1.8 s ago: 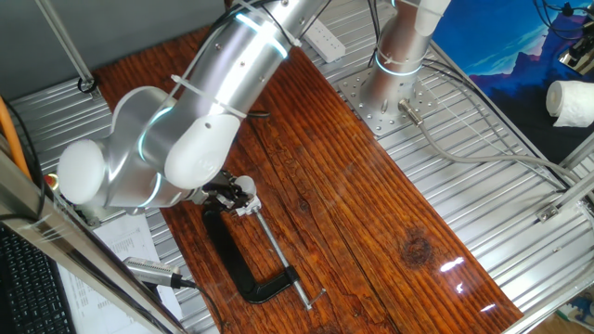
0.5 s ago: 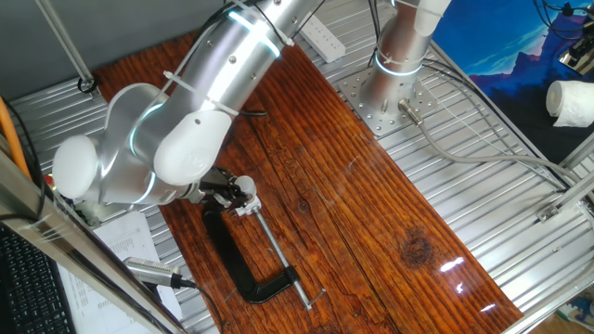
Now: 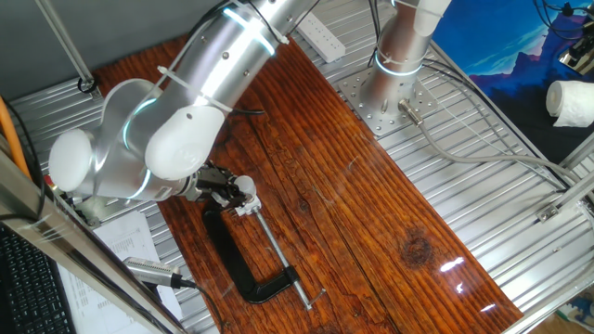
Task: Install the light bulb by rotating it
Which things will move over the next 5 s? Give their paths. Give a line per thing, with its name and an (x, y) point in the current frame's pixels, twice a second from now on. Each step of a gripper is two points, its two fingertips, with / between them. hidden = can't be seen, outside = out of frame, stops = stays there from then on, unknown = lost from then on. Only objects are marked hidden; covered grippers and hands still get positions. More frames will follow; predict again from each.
white light bulb: (245, 188) (245, 188) (245, 188) (245, 189) (245, 189) (244, 194) (243, 199) stops
gripper: (248, 196)/(240, 182) (248, 196)/(240, 182) (248, 200)/(239, 181) (249, 200)/(240, 181) (250, 200)/(239, 182) (252, 197)/(237, 181) (255, 192)/(235, 176) (260, 191)/(233, 175) (255, 199)/(227, 184) stops

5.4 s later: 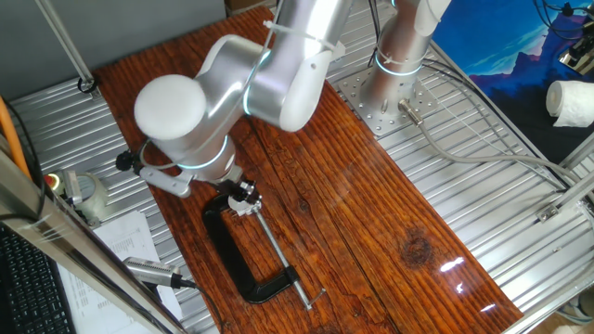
gripper: (253, 200)/(225, 188) (254, 199)/(226, 187) (254, 199)/(226, 187) (253, 198)/(229, 188) (261, 187)/(239, 178) (261, 189)/(240, 180) (263, 187)/(241, 178) (260, 192)/(240, 181) (257, 194)/(237, 183) (255, 197)/(235, 186) (255, 198)/(234, 187)

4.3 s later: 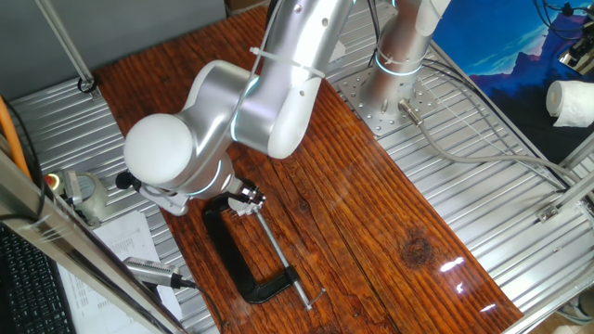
gripper: (256, 195)/(236, 184) (255, 197)/(235, 186) (254, 199)/(233, 188) (252, 201)/(232, 190) (250, 204)/(230, 193) stops

